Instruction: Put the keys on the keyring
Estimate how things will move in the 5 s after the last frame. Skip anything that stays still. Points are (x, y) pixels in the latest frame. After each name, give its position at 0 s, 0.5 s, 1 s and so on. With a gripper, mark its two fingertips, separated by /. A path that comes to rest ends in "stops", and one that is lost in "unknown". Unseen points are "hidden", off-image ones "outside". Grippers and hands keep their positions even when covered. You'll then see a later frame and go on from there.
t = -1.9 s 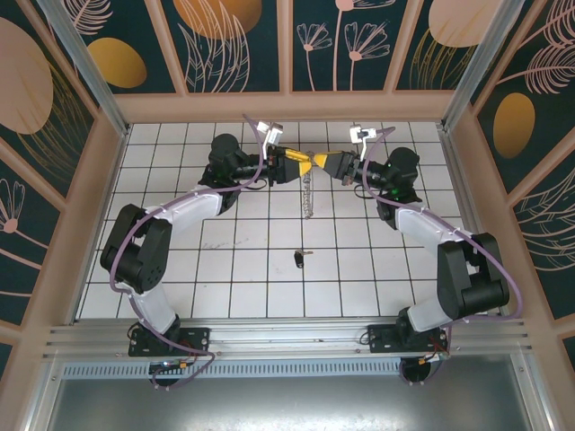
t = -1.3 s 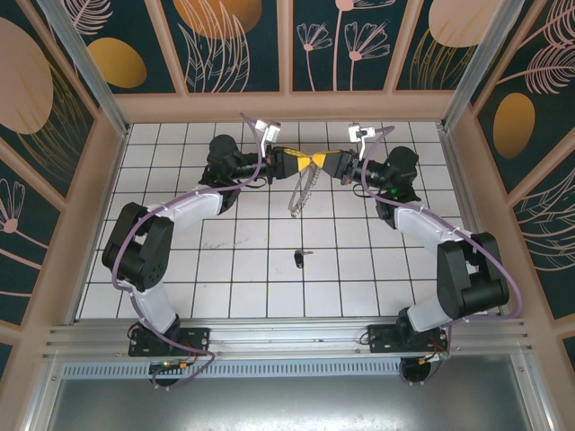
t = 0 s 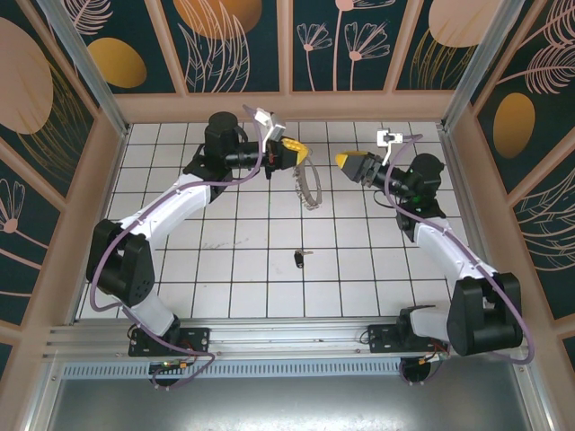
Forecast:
large metal keyring with small rings: (308, 181) (311, 186) (315, 182) (307, 176) (306, 176) (311, 180) (309, 179) (305, 181) (305, 177) (307, 172) (317, 168)
robot's left gripper: (305, 151)/(305, 151) (306, 156)/(306, 157) (311, 150)/(311, 150) (308, 146)/(308, 146) (309, 149)/(309, 149) (309, 149)/(309, 149) (309, 149)/(309, 149) (309, 150)/(309, 150) (308, 150)/(308, 150) (304, 126)/(306, 136) (300, 117)/(301, 124)
robot's right gripper: (337, 155)/(342, 154) (337, 166)/(344, 159) (331, 158)/(336, 151) (323, 156)/(326, 149) (319, 155)/(321, 148) (320, 153)/(322, 146) (318, 154)/(320, 147) (313, 156)/(315, 151) (312, 152)/(312, 152) (317, 142)/(317, 142) (327, 131)/(327, 131)

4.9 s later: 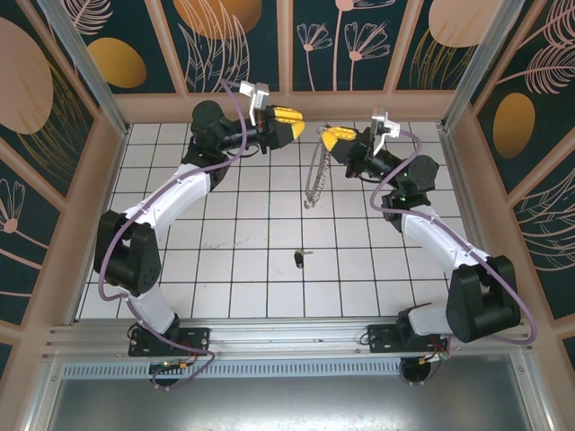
large metal keyring with small rings: (317, 169) (315, 163) (312, 157) (312, 156) (312, 156) (313, 158) (314, 160) (315, 162) (317, 166) (320, 170) (322, 174)
robot's left gripper: (300, 117)/(302, 124) (304, 117)/(303, 122) (305, 119)/(305, 123) (309, 123)/(308, 127) (312, 125)/(311, 129) (313, 125)/(313, 125) (319, 132)/(319, 132) (320, 130)/(320, 130) (319, 139)/(319, 139) stops
robot's right gripper: (325, 133)/(325, 132) (325, 127)/(325, 126) (321, 125)/(321, 125) (320, 125)/(320, 125) (319, 125)/(319, 125) (318, 125)/(319, 125) (340, 126)/(342, 121) (341, 138)/(345, 133) (333, 143)/(336, 138) (327, 140)/(329, 136) (327, 140)/(329, 135)

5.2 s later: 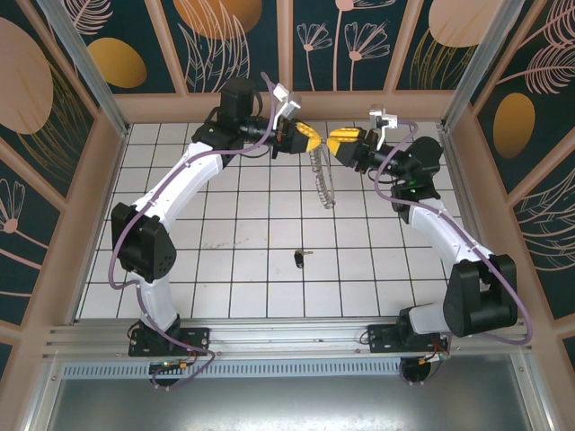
large metal keyring with small rings: (323, 175) (320, 172) (313, 169) (319, 166) (329, 157) (321, 156) (315, 155) (313, 155) (314, 160) (316, 168) (319, 173)
robot's left gripper: (318, 140)/(318, 140) (318, 140)/(318, 141) (317, 140)/(317, 140) (313, 125)/(316, 134) (311, 113)/(312, 119) (314, 116)/(314, 120) (317, 121)/(317, 124) (318, 122)/(317, 124) (319, 125)/(319, 125) (323, 135)/(323, 135) (317, 144)/(317, 144)
robot's right gripper: (329, 140)/(331, 134) (324, 142)/(325, 138) (322, 141)/(322, 141) (328, 135)/(328, 135) (337, 124)/(337, 123) (328, 122)/(328, 122) (326, 121)/(326, 121) (325, 122)/(325, 122) (325, 123)/(325, 119) (344, 128)/(349, 122) (342, 144)/(344, 140)

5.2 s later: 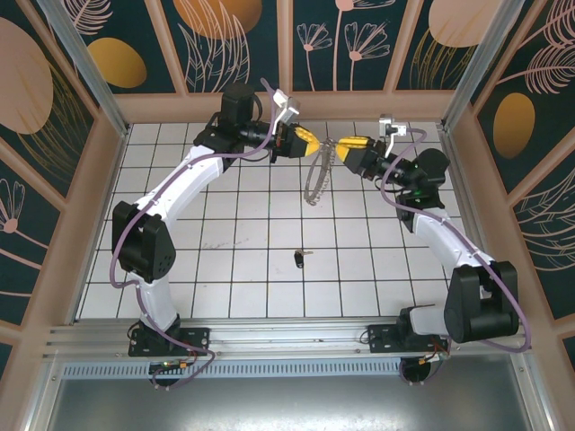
large metal keyring with small rings: (320, 173) (321, 174) (315, 176) (313, 176) (318, 173) (319, 175) (322, 173) (324, 170) (324, 164) (319, 158) (319, 152)
robot's left gripper: (317, 144)/(317, 145) (317, 145)/(317, 145) (316, 144)/(316, 144) (315, 144)/(315, 144) (315, 144)/(315, 144) (315, 145)/(315, 145) (314, 146)/(314, 146) (310, 136)/(311, 145) (302, 119)/(302, 125) (313, 123)/(312, 125) (314, 122)/(312, 125)
robot's right gripper: (338, 146)/(340, 141) (327, 153)/(328, 148) (326, 152)/(328, 147) (324, 152)/(326, 148) (324, 150)/(325, 145) (324, 150)/(325, 145) (321, 147)/(321, 147) (327, 143)/(327, 143) (336, 131)/(336, 131) (331, 123)/(331, 123) (329, 120)/(329, 120)

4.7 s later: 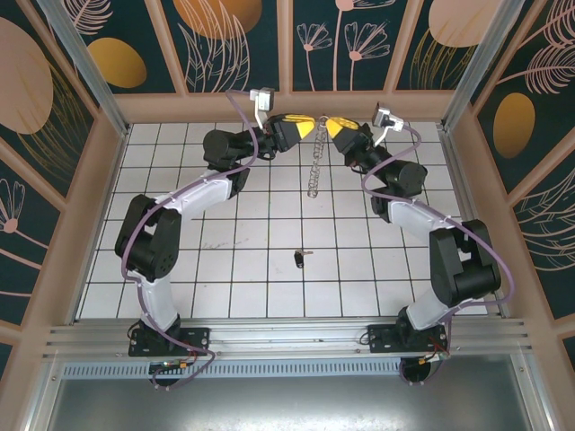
large metal keyring with small rings: (318, 157) (320, 148) (320, 148) (314, 157) (316, 152) (316, 158) (315, 164) (315, 167) (308, 167) (293, 165) (289, 170)
robot's left gripper: (313, 121)/(311, 124) (315, 123)/(314, 125) (317, 121)/(315, 124) (318, 120)/(316, 122) (318, 121)/(317, 122) (322, 126)/(322, 126) (321, 131)/(321, 132) (321, 138)/(321, 138) (315, 135)/(315, 135) (292, 128)/(292, 128) (282, 142)/(282, 142)
robot's right gripper: (330, 120)/(330, 120) (329, 118)/(329, 118) (328, 118)/(328, 118) (326, 120)/(326, 120) (325, 120)/(325, 120) (332, 121)/(333, 117) (359, 120)/(364, 117) (348, 152)/(353, 149) (337, 174)/(342, 174) (321, 216)/(328, 219) (306, 240)/(315, 245)

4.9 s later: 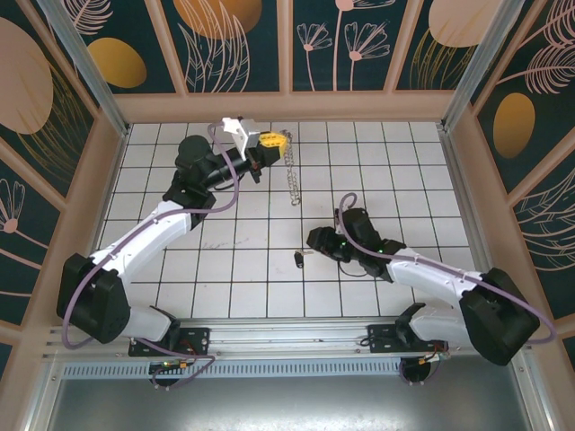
large metal keyring with small rings: (290, 169) (283, 173) (281, 175) (280, 175) (279, 176) (283, 177) (281, 176) (279, 175) (284, 171) (290, 169) (293, 171)
key with black tag: (301, 258) (301, 258) (301, 258) (301, 258) (301, 258) (301, 258) (308, 241) (319, 214) (330, 193) (324, 186) (324, 180)
robot's left gripper: (285, 139)/(285, 139) (274, 143)/(274, 143) (273, 143)/(273, 143) (273, 147)/(273, 147) (274, 147)/(274, 147) (274, 147)/(275, 147) (276, 148)/(276, 148) (277, 146)/(277, 146) (281, 142)/(281, 143) (286, 142)/(286, 142) (291, 142)/(291, 142)
robot's right gripper: (309, 239)/(317, 243) (292, 242)/(299, 245) (298, 245)/(306, 248) (299, 246)/(306, 249) (298, 249)/(303, 251) (298, 249)/(301, 250) (299, 250)/(299, 250) (323, 208)/(323, 208) (337, 186)/(337, 186) (326, 179)/(326, 179) (326, 168)/(326, 168)

